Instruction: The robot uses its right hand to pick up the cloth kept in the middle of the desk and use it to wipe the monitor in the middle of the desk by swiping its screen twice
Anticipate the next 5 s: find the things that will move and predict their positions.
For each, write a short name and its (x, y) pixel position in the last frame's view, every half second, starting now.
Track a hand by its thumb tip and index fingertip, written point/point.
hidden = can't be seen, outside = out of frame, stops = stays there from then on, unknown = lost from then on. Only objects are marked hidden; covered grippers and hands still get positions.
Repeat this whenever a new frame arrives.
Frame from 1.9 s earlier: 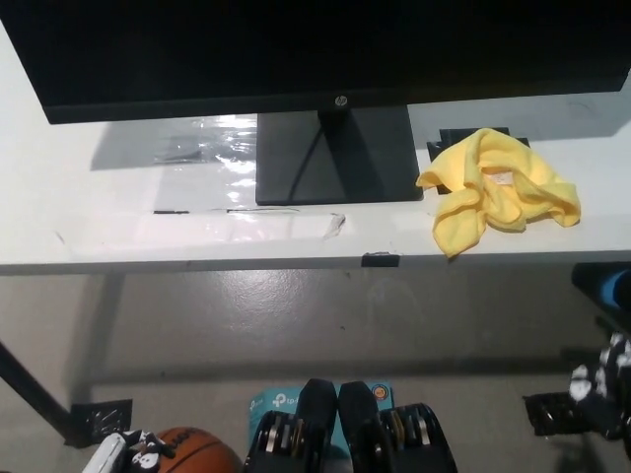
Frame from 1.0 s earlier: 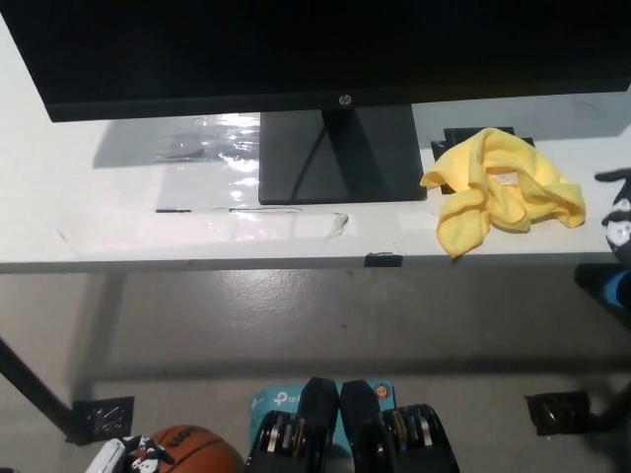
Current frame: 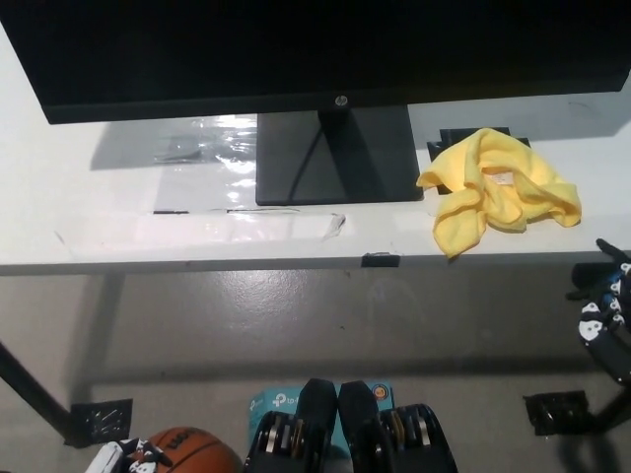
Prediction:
yellow cloth: (498, 188) (498, 188) (498, 188) (498, 188) (498, 188) (497, 193) (508, 192) (521, 199) (547, 190) (606, 117) (595, 51)
right robot hand: (590, 304)/(597, 241) (571, 178)/(585, 116) (495, 216)/(502, 161) (483, 185)/(490, 121) (479, 178)/(481, 116) (489, 228)/(486, 172) (515, 220)/(506, 173) (525, 212)/(528, 178) (550, 199)/(565, 169) (625, 119)/(629, 73) (615, 45)/(621, 8)
left robot hand: (152, 457)/(172, 464) (152, 458)/(173, 465) (154, 454)/(175, 461) (156, 453)/(176, 461) (158, 448)/(179, 457) (157, 442)/(177, 451) (155, 443)/(176, 453) (156, 445)/(177, 456) (156, 453)/(176, 462) (151, 468)/(170, 471) (144, 471)/(163, 471)

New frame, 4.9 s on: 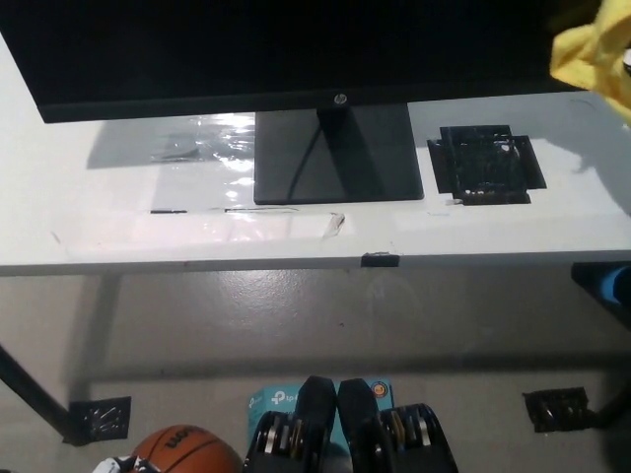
yellow cloth: (602, 57) (563, 24) (542, 8) (460, 15) (375, 29) (338, 18) (409, 13) (515, 12) (571, 12) (497, 9) (377, 16)
right robot hand: (627, 54)/(629, 10) (569, 9)/(583, 2) (554, 0)/(566, 0) (462, 0)/(472, 0) (370, 0)/(380, 0) (332, 0)/(341, 0) (406, 0)/(414, 0) (515, 0)/(524, 0) (572, 0)/(582, 0) (497, 0)/(507, 0) (374, 0)/(383, 0)

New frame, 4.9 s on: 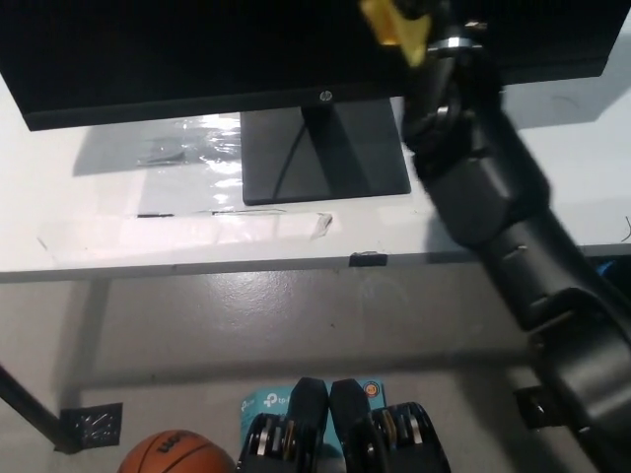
yellow cloth: (399, 14) (288, 27) (299, 30) (429, 100) (507, 148) (484, 169) (449, 181) stops
right robot hand: (395, 0)/(405, 0) (288, 2)/(296, 0) (297, 1)/(308, 0) (427, 92)/(447, 45) (505, 139)/(524, 94) (477, 175)/(494, 114) (437, 209)/(451, 129) (443, 210)/(451, 134) (495, 219)/(511, 148) (526, 367)/(537, 307) (530, 401)/(540, 352)

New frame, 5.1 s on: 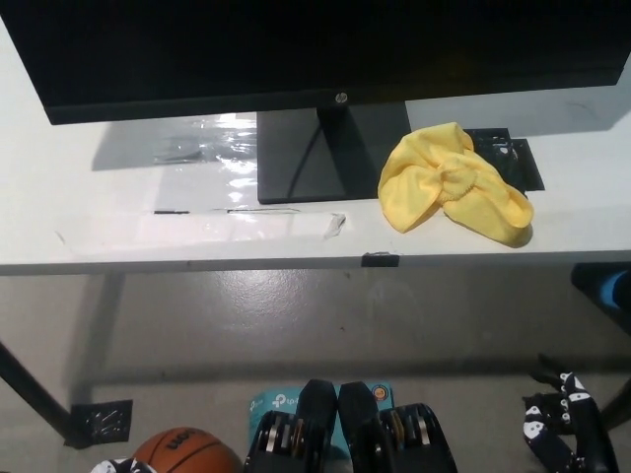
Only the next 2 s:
right robot hand: (530, 403)/(540, 357) (527, 393)/(536, 344) (524, 389)/(529, 340) stops

